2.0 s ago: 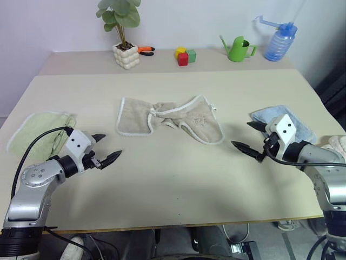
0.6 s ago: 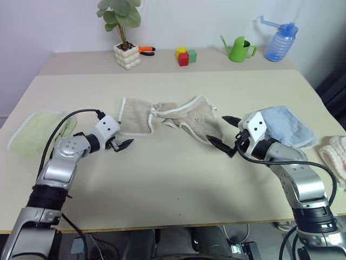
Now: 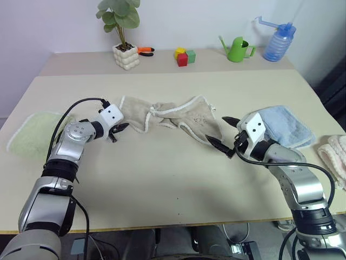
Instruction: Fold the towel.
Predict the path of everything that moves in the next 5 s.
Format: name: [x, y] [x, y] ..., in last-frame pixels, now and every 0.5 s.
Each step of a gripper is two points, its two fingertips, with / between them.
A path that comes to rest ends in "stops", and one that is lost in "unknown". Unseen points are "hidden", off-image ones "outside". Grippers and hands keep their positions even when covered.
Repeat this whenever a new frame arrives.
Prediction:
beige towel with white trim: [172, 116] [170, 119] [168, 121] [165, 122] [164, 122] [168, 126] [169, 131] [169, 131] [169, 132] [170, 132] [171, 114]
left gripper: [122, 117]/[129, 124] [124, 130]/[126, 132] [123, 142]/[125, 145] [126, 147]/[128, 149] [126, 148]/[128, 150] [126, 146]/[127, 148] [126, 144]/[128, 146] [129, 144]/[130, 146] [131, 144]/[133, 147] [132, 143]/[133, 146] [120, 109]/[123, 111]
right gripper: [222, 118]/[205, 135] [222, 114]/[206, 133] [204, 87]/[199, 112] [181, 94]/[182, 115] [183, 104]/[185, 110] [194, 111]/[196, 120] [202, 114]/[204, 135] [195, 111]/[202, 131] [194, 107]/[202, 122] [213, 111]/[214, 114] [233, 98]/[234, 101]

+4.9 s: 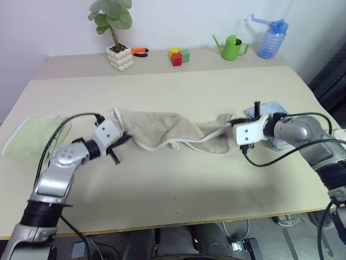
beige towel with white trim: [172, 132] [168, 41] [169, 74] [171, 106] [172, 132] stops
left gripper: [130, 134]/[132, 136] [81, 6]/[84, 9] [91, 46]/[94, 48] [102, 86]/[104, 88] [111, 118]/[113, 120] [112, 109]/[114, 111] [113, 100]/[115, 102] [106, 105]/[120, 114] [98, 119]/[112, 133] [110, 122]/[117, 128] [110, 132]/[112, 134]
right gripper: [227, 121]/[228, 123] [256, 6]/[256, 12] [248, 50]/[248, 55] [240, 93]/[240, 97] [233, 128]/[233, 132] [234, 124]/[234, 132] [236, 120]/[234, 132] [237, 120]/[234, 136] [230, 132]/[223, 157] [226, 139]/[225, 145] [236, 139]/[236, 143]

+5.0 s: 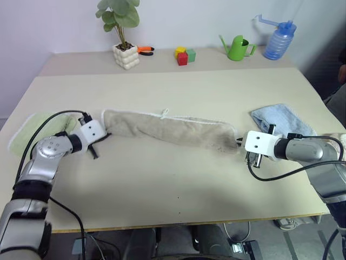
beige towel with white trim: [170, 131] [169, 135] [175, 136] [177, 140] [177, 141] [179, 140] [190, 138] [177, 140] [172, 141] stops
left gripper: [110, 132]/[112, 134] [108, 144]/[109, 146] [105, 149]/[107, 151] [100, 142]/[108, 153] [153, 146]/[160, 163] [170, 148]/[176, 166] [161, 148]/[169, 164] [143, 137]/[152, 150] [141, 136]/[151, 149] [143, 141]/[154, 153] [143, 148]/[154, 158]
right gripper: [236, 139]/[236, 143] [229, 138]/[228, 151] [245, 144]/[245, 147] [253, 140]/[247, 151] [241, 151]/[240, 156] [242, 141]/[243, 145] [258, 127]/[259, 130] [209, 140]/[209, 143] [189, 148]/[185, 161] [192, 143]/[190, 151] [194, 137]/[193, 142]

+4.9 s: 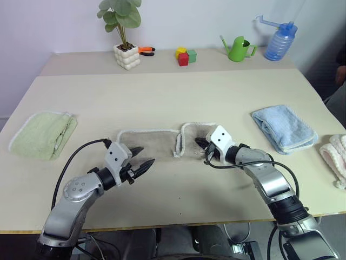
beige towel with white trim: [170, 142] [170, 142] [170, 142] [161, 141] [149, 138] [151, 138] [155, 141] stops
left gripper: [144, 147]/[155, 159] [140, 152]/[148, 157] [136, 157]/[141, 155] [117, 141]/[121, 140] [124, 122]/[127, 123] [157, 133]/[159, 135] [150, 138]/[157, 145] [145, 130]/[149, 133] [135, 128]/[143, 132] [123, 127]/[138, 135] [114, 127]/[134, 138]
right gripper: [195, 139]/[195, 141] [188, 131]/[186, 146] [181, 123]/[176, 152] [181, 135]/[178, 163] [189, 138]/[184, 164] [195, 135]/[189, 161] [199, 131]/[194, 150] [172, 130]/[171, 135] [170, 130]/[166, 135] [178, 131]/[167, 139] [183, 135]/[167, 145]

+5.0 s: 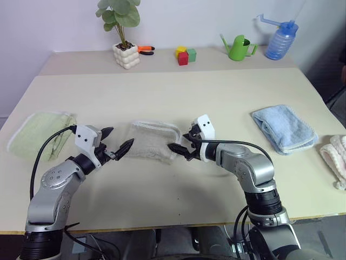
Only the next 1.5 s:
beige towel with white trim: [155, 141] [205, 132] [255, 122] [298, 120]
left gripper: [114, 127]/[134, 138] [124, 126]/[144, 137] [135, 125]/[153, 137] [145, 125]/[162, 138]
right gripper: [183, 135]/[167, 145] [225, 130]/[215, 138] [267, 125]/[262, 131] [303, 131]/[303, 135]

